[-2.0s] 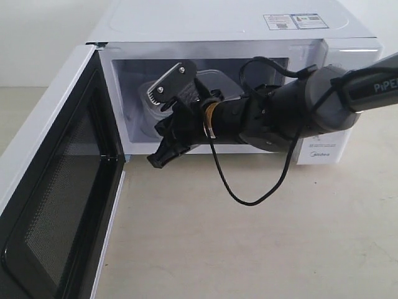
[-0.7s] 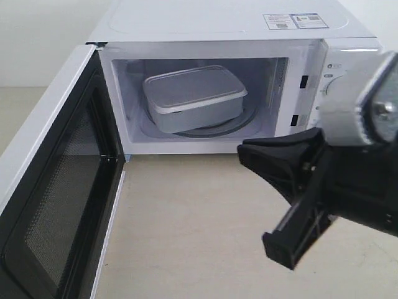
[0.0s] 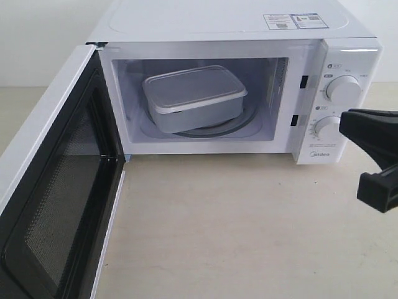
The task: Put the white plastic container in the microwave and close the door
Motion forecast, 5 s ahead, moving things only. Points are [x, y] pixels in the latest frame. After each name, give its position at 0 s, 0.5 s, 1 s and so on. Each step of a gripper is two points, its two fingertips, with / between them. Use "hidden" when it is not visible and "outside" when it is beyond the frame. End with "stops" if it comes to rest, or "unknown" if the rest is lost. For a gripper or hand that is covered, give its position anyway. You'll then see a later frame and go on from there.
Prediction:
microwave door: [57, 194] [57, 194] [57, 194] [57, 194] [57, 194] [57, 194] [63, 197] [92, 200] [130, 186] [165, 162] [200, 139]
robot's left gripper: outside outside outside outside outside outside [14, 162]/[16, 163] [58, 171]/[59, 171] [118, 141]/[119, 141] [143, 97]/[145, 97] [149, 82]/[151, 81]
robot's right gripper: [345, 118]/[345, 118] [349, 116]/[349, 116] [349, 116]/[349, 116] [349, 113]/[349, 113] [338, 119]/[338, 119] [339, 133]/[339, 133] [339, 133]/[339, 133] [338, 131]/[338, 131] [337, 123]/[337, 123] [336, 113]/[336, 113] [347, 75]/[347, 74]

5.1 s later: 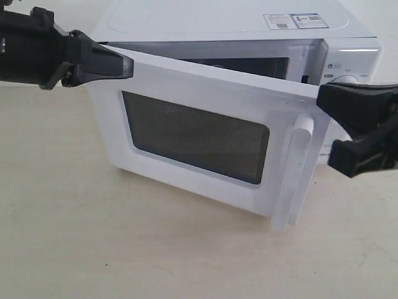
microwave door: [206, 134] [202, 122] [201, 109] [201, 105] stops
robot's left gripper: [142, 70]/[144, 70] [40, 20]/[43, 21] outside outside stops
robot's right gripper: [325, 90]/[325, 90] [259, 90]/[259, 90] [268, 75]/[268, 75] [281, 73]/[281, 73] [281, 90]/[281, 90] [337, 96]/[337, 96] outside outside outside outside outside

